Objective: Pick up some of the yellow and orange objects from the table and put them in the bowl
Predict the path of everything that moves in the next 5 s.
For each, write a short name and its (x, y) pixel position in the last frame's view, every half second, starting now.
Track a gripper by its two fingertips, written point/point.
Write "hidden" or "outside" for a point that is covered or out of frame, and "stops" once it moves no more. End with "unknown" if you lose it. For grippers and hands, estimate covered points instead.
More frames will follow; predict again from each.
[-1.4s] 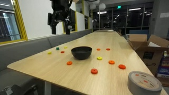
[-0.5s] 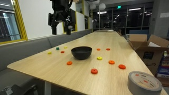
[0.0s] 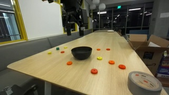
red-orange disc: (94, 71) (94, 71) (94, 71) (94, 71) (94, 71) (94, 71) (94, 71) (94, 71) (94, 71) (93, 68) (92, 50)
gripper: (82, 36)/(70, 36) (90, 48)/(81, 43) (95, 65)/(88, 57) (95, 75)/(90, 65) (97, 77)/(91, 67) (98, 78)/(91, 69) (100, 75)/(92, 67) (98, 74)/(91, 66) (96, 74)/(92, 68) (94, 72)/(91, 68) (96, 52)/(92, 50)

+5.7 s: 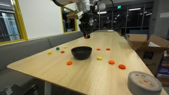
red-orange disc: (86, 37) (82, 44) (81, 52) hidden hidden hidden hidden hidden hidden hidden hidden
gripper: (89, 38)/(85, 37) (84, 45)/(81, 43) (83, 47)/(79, 45) (81, 46)/(74, 43) (67, 49)/(60, 48) (63, 56)/(56, 54) (69, 58)/(63, 54) (73, 62)/(66, 59) (73, 65)/(66, 61) (74, 64)/(67, 60) (75, 64)/(67, 60)

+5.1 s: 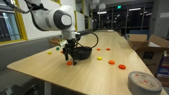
orange disc: (69, 63) (69, 63) (68, 62) (66, 60) (63, 53) (69, 44) (81, 40) (82, 41) hidden hidden hidden
gripper: (75, 64)/(67, 60) (72, 65)/(64, 61) (70, 65)/(66, 62) (69, 63)/(65, 61) (62, 55)/(58, 54) (70, 43)/(67, 43) (85, 39)/(81, 40) (85, 42)/(82, 42) (81, 45)/(76, 44) (81, 45)/(74, 43) (77, 43)/(69, 42)

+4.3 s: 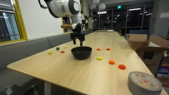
gripper: (81, 46)/(75, 45) (79, 43)/(72, 42) (77, 45)/(69, 44) (77, 49)/(69, 48) (77, 50)/(69, 49) (75, 51)/(68, 51) (75, 52)/(68, 51) (77, 52)/(70, 51) (77, 52)/(71, 52) (76, 53)/(72, 53) (76, 51)/(72, 51)

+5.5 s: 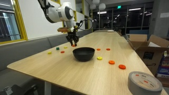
orange disc: (74, 46) (76, 46) (79, 49) (81, 55) hidden hidden hidden hidden hidden hidden hidden
gripper: (76, 46)/(73, 46) (79, 45)/(76, 45) (81, 49)/(78, 49) (84, 49)/(78, 48) (75, 43)/(68, 43) (66, 44)/(58, 44) (69, 47)/(60, 48) (70, 49)/(61, 50) (69, 51)/(61, 51) (68, 51)/(60, 51) (67, 51)/(59, 52)

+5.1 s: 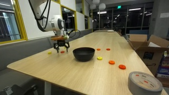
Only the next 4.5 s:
red-orange disc: (63, 52) (63, 52) (66, 50) (69, 47) (73, 45) (80, 51) hidden hidden hidden hidden
gripper: (67, 51)/(59, 52) (65, 52)/(61, 52) (65, 50)/(62, 51) (70, 44)/(66, 44) (76, 45)/(72, 45) (84, 47)/(79, 47) (87, 48)/(78, 47) (80, 44)/(72, 44) (78, 45)/(70, 44) (79, 47)/(72, 47)

